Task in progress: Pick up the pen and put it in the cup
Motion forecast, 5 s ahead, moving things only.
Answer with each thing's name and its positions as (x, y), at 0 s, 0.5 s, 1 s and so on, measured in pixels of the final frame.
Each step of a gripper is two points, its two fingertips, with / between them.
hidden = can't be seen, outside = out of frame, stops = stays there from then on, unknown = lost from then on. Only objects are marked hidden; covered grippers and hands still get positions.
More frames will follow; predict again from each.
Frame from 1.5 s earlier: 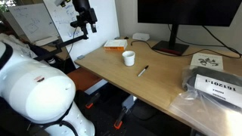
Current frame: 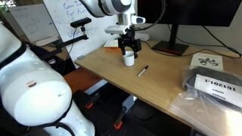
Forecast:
gray pen with black cap: (143, 71) (143, 71) (143, 71) (143, 71) (143, 71) (143, 64) (139, 56) (135, 50) (140, 53) (139, 47) (126, 43)
gripper: (136, 58)/(125, 55) (142, 67)/(131, 64) (144, 67)/(133, 64) (149, 70)/(141, 66) (148, 70)/(145, 68) (147, 64)/(146, 63) (142, 51)/(140, 50) (138, 45)/(137, 44) (147, 48)/(146, 47) (142, 43)/(141, 42) (130, 39)/(129, 39)

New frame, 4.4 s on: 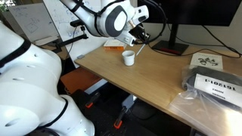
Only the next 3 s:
gray pen with black cap: (141, 48) (127, 44) (130, 44) (133, 45) (134, 49) (133, 53) (132, 55)
gripper: (147, 43)/(145, 43) (130, 40)/(129, 39) (133, 40)/(132, 39) (137, 42)/(136, 41) (138, 45)/(137, 45) (139, 48)/(136, 46) (139, 48)/(135, 43)

